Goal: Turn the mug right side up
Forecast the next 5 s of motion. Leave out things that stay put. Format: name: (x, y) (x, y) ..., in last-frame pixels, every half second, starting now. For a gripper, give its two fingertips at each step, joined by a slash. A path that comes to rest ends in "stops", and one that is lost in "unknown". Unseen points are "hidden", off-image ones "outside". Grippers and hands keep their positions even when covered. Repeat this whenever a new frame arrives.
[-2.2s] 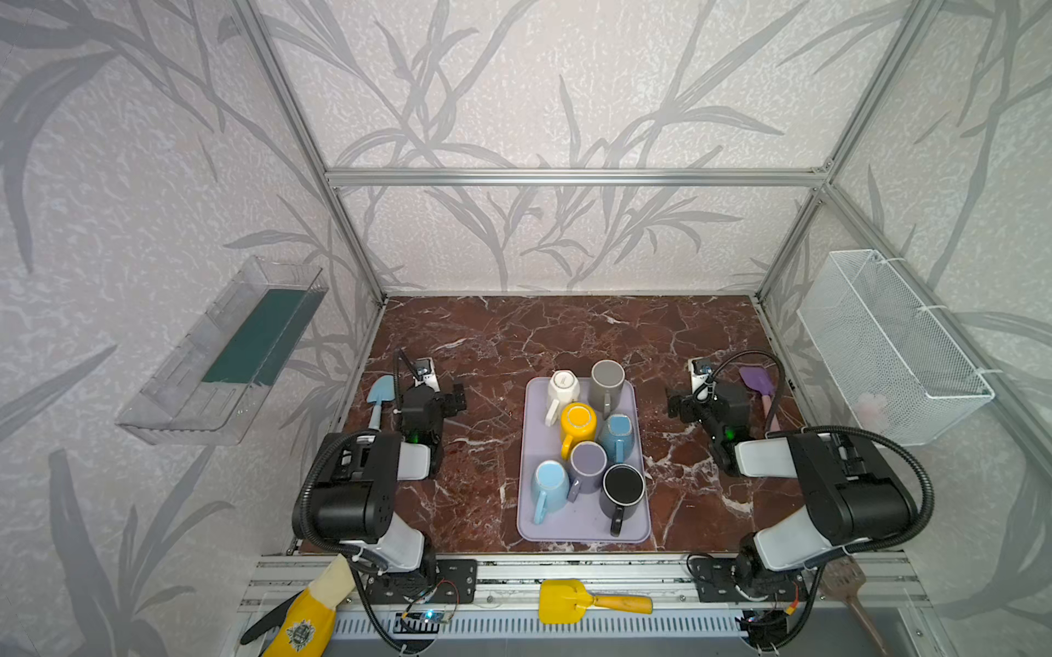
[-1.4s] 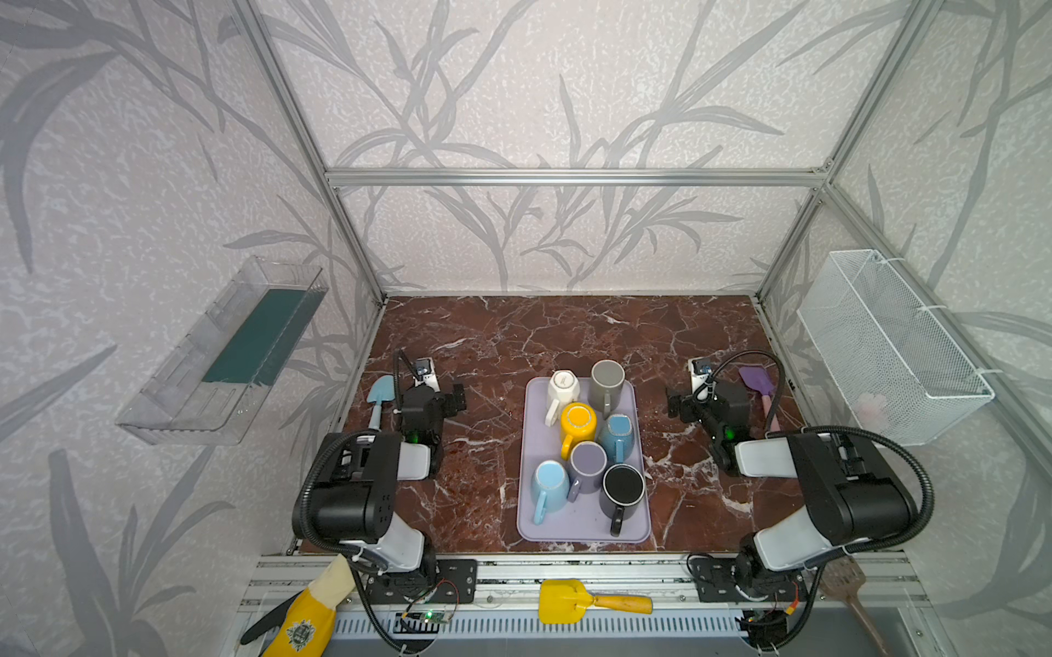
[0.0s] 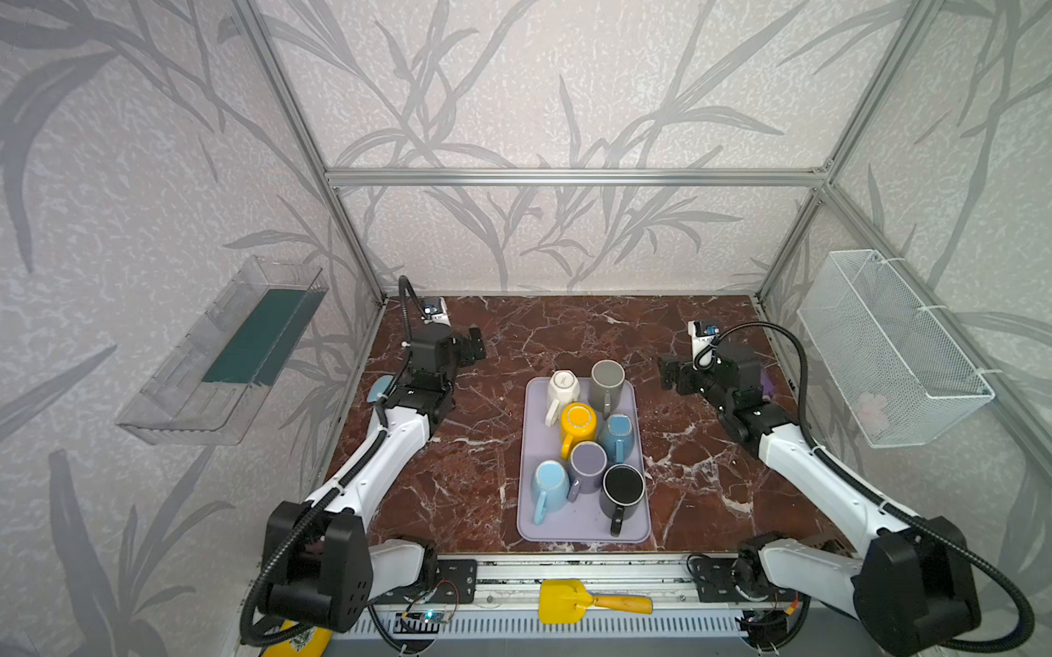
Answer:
white mug: (562, 393) (562, 393) (562, 393) (563, 391) (563, 389) (561, 387) (557, 384) (551, 376) (547, 362) (547, 351) (546, 333)
robot's left gripper: (429, 334)/(471, 327) (477, 362)/(516, 366) (511, 381)/(543, 388) (528, 398)/(553, 408) (537, 408)/(555, 416) (543, 406)/(554, 410) (546, 405)/(550, 407) (537, 394)/(542, 396) (537, 382)/(541, 384) (541, 372)/(545, 372) (548, 358)/(551, 357)
robot's right gripper: (658, 358)/(698, 352) (644, 362)/(684, 361) (644, 371)/(684, 371) (643, 373)/(683, 374) (642, 374)/(682, 374) (642, 374)/(681, 374) (641, 375)/(680, 374) (638, 375)/(677, 374) (632, 375)/(670, 373) (629, 375)/(666, 373) (620, 365)/(654, 364)

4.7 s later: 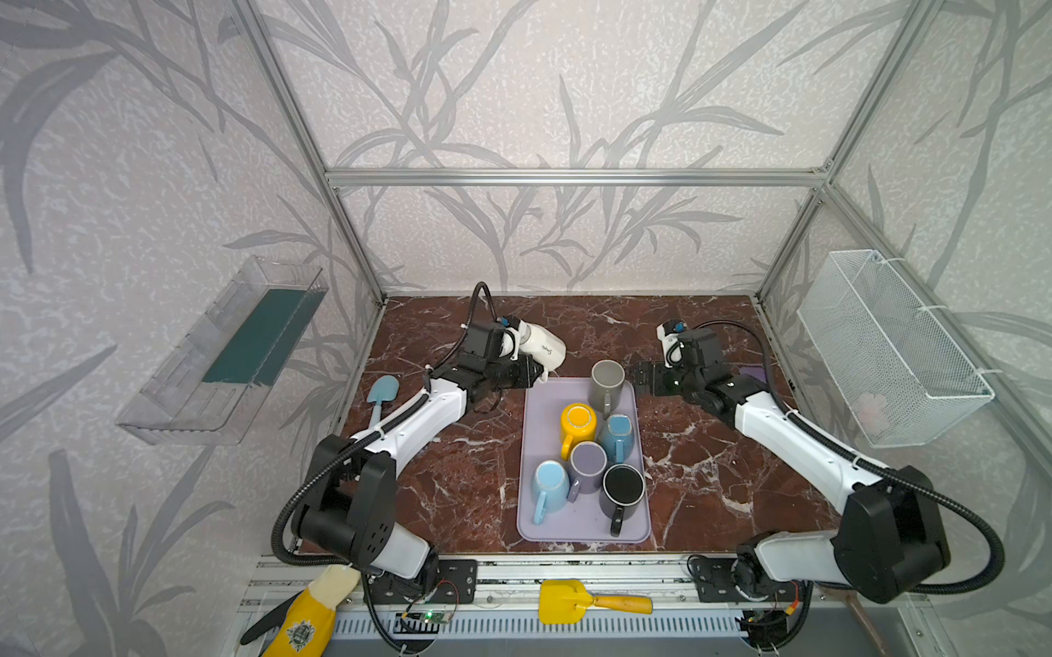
white mug: (542, 348) (547, 325) (556, 312) (553, 308) (551, 307) (548, 306) (549, 299) (557, 285) (565, 278) (571, 275) (573, 274)
robot's left gripper: (539, 369)/(543, 369) (550, 345)/(553, 344) (560, 331)/(561, 330) (560, 332)/(560, 331) (561, 333)/(561, 332) (563, 326)/(563, 325) (564, 307)/(565, 307) (571, 299)/(571, 299) (577, 294)/(577, 294) (585, 296)/(585, 296) (586, 296)/(585, 297)
robot's right gripper: (627, 373)/(664, 371) (614, 360)/(645, 361) (600, 342)/(615, 346) (584, 339)/(590, 341) (573, 336)/(577, 339) (569, 341)/(571, 345) (567, 337)/(565, 343) (568, 325)/(565, 332) (573, 311)/(567, 319) stops

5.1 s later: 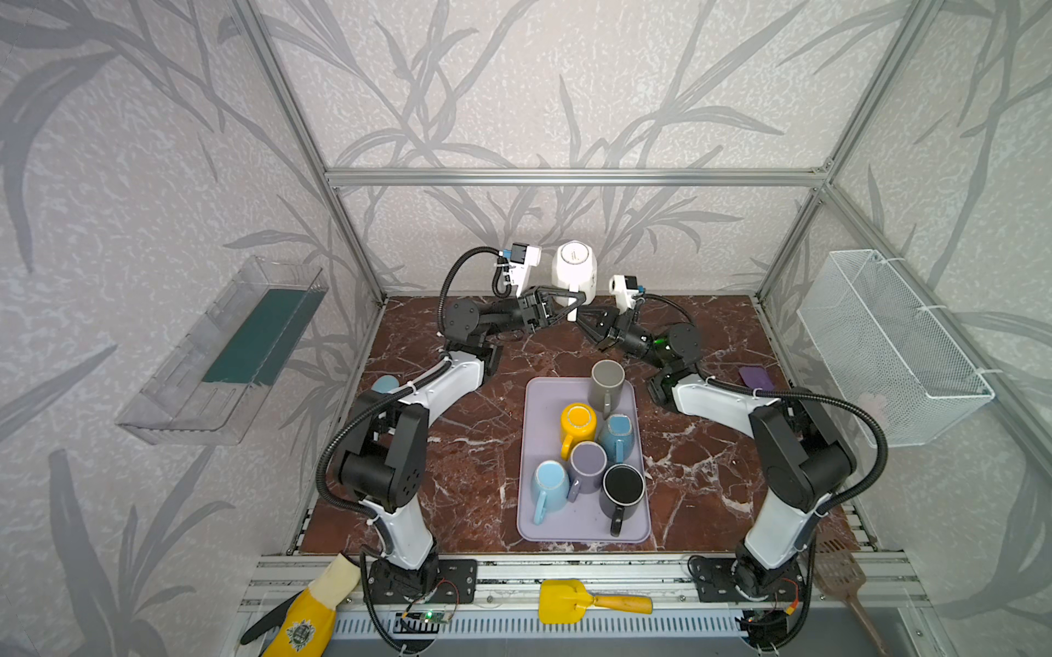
white mug: (574, 274) (580, 284) (580, 302) (582, 313) (577, 322) (577, 326) (574, 322) (574, 311) (572, 304) stops
robot's left gripper: (585, 297)/(585, 297) (584, 301)/(583, 304) (575, 316)/(577, 317) (569, 330)/(575, 331) (570, 344)/(575, 345) (568, 348)/(572, 349) (571, 345)/(575, 345) (575, 333)/(578, 332) (577, 325)/(579, 324) stops
robot's right gripper: (569, 309)/(568, 311) (567, 320)/(566, 321) (569, 334)/(570, 336) (575, 346)/(576, 347) (576, 354)/(578, 355) (577, 359)/(579, 360) (578, 355)/(582, 355) (574, 346)/(582, 345) (590, 331)/(597, 333) (582, 328)/(584, 330) (585, 322)/(586, 324)

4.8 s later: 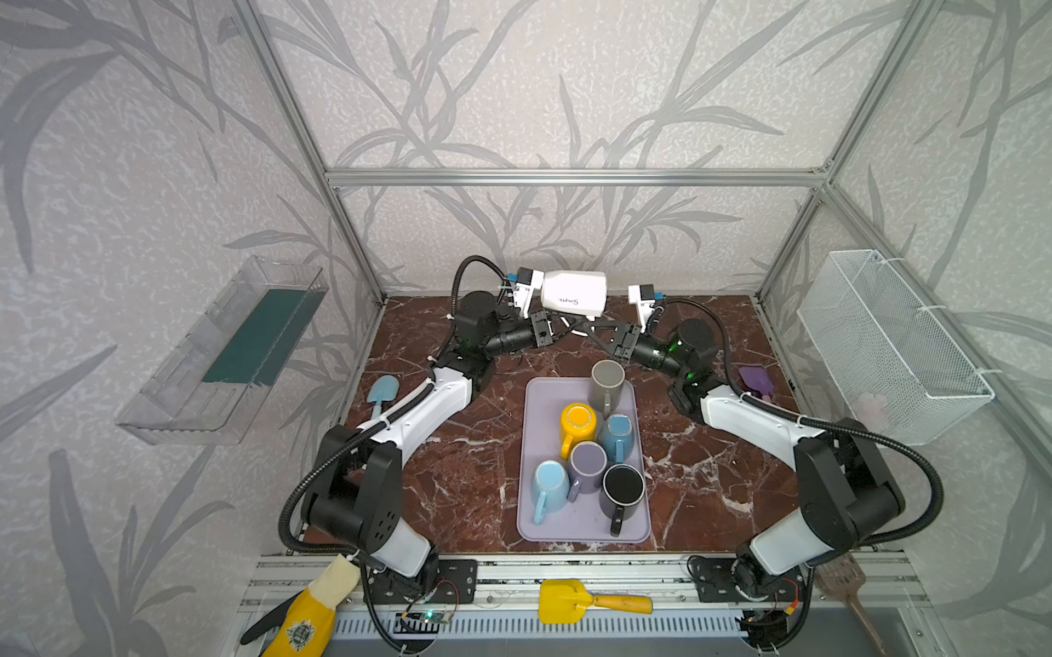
white mug: (574, 297) (574, 298) (574, 299) (574, 301) (576, 301) (577, 301) (579, 301) (580, 302) (582, 301) (584, 301) (603, 314)
robot's right gripper: (584, 324)/(585, 326) (585, 322)/(586, 323) (587, 322)/(587, 323) (586, 327)/(586, 328) (586, 327)/(587, 328) (588, 325)/(589, 326) (591, 330)/(592, 331) (589, 328)/(590, 329) (586, 327)/(587, 328) (585, 326)/(586, 327) (600, 338)/(602, 339)

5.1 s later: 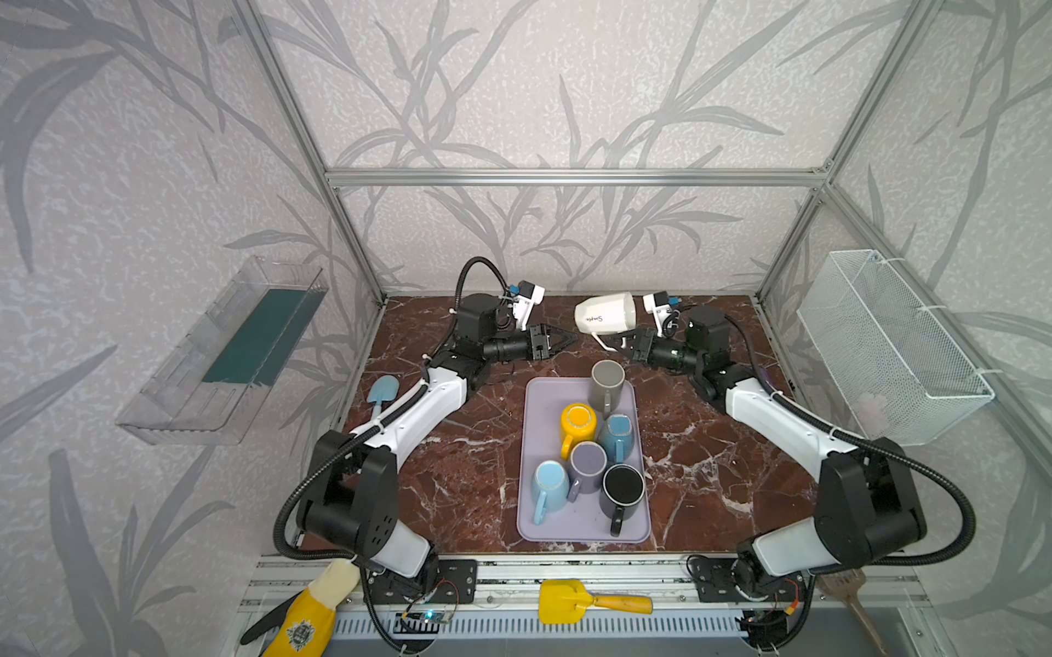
white mug: (607, 317) (633, 307) (654, 320) (672, 327) (684, 332) stops
robot's left gripper: (569, 338)/(577, 337) (560, 352)/(569, 351) (557, 356)/(567, 356) (556, 359)/(567, 359) (557, 360)/(568, 361) (558, 363)/(568, 363) (561, 362)/(572, 363) (565, 360)/(576, 361) (563, 361)/(578, 363) (559, 363)/(576, 365) (543, 383)/(562, 386)
robot's right gripper: (606, 339)/(608, 341) (631, 330)/(636, 331) (655, 341)/(660, 341) (677, 343)/(684, 343) (686, 349)/(692, 349) (684, 350)/(690, 350) (681, 351)/(687, 351) (684, 359)/(690, 359) (684, 359)/(690, 359) (681, 365)/(695, 365) (679, 358)/(695, 357)

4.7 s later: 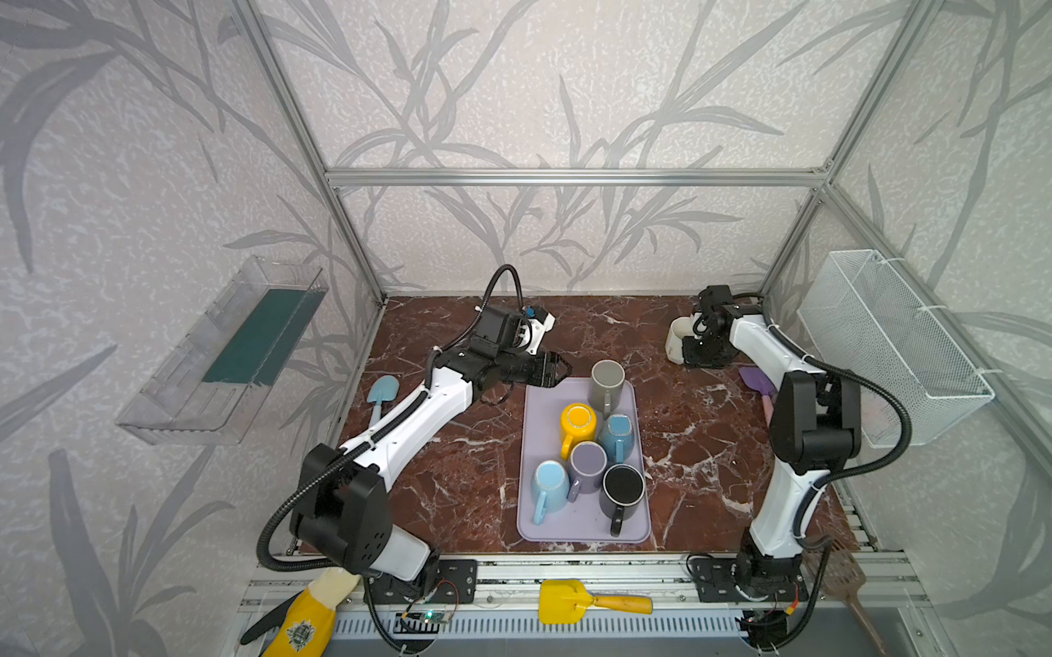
robot's left gripper: (555, 368)/(572, 371) (540, 394)/(559, 397) (550, 429)/(569, 433) (559, 438)/(578, 444) (556, 436)/(574, 441) (554, 434)/(570, 440) (555, 431)/(568, 436) (557, 432)/(565, 436) (556, 434)/(564, 438) (556, 433)/(561, 435) (553, 417)/(558, 420)
robot's right gripper: (684, 364)/(699, 365) (665, 362)/(678, 360) (640, 365)/(652, 363) stops

